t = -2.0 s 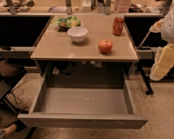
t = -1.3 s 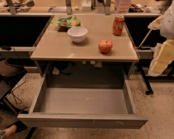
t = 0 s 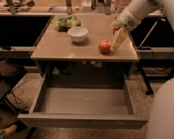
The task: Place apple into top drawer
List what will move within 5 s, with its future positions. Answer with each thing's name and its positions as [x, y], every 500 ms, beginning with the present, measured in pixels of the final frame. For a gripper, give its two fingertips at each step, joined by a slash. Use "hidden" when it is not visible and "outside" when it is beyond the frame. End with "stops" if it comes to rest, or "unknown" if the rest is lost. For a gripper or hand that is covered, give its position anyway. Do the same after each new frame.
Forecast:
red apple: [105, 46] [105, 46] [105, 46] [105, 46] [105, 46] [104, 49] [104, 49] [104, 49] [104, 49] [105, 48] [109, 48]
robot gripper: [112, 50]/[111, 26] [112, 51]/[111, 27] [108, 55]/[107, 33] [104, 59]/[103, 38] [103, 59]/[103, 40] [101, 56]/[101, 44] [102, 56]/[101, 45] [102, 56]/[101, 45] [102, 55]/[101, 45] [103, 55]/[102, 44] [106, 54]/[106, 43]

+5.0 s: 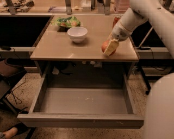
red apple: [109, 48] [111, 53] [114, 56] [116, 64] [117, 70] [118, 69] [117, 69] [114, 76] [105, 84] [103, 85] [101, 87]
robot gripper: [106, 54]/[106, 43] [108, 60]/[108, 48] [110, 63]/[110, 51] [111, 71]/[112, 59] [112, 78]/[113, 65] [112, 76]/[113, 63] [111, 77]/[112, 64] [107, 85]/[109, 71] [100, 92]/[102, 79] [98, 93]/[100, 81] [97, 95]/[98, 83]

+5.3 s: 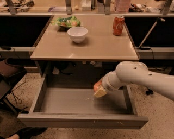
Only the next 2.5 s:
robot gripper: [96, 96]/[97, 84] [96, 99]/[97, 87] [96, 99]/[97, 87] [96, 98]/[97, 87] [95, 101]/[98, 84] [95, 104]/[100, 81]

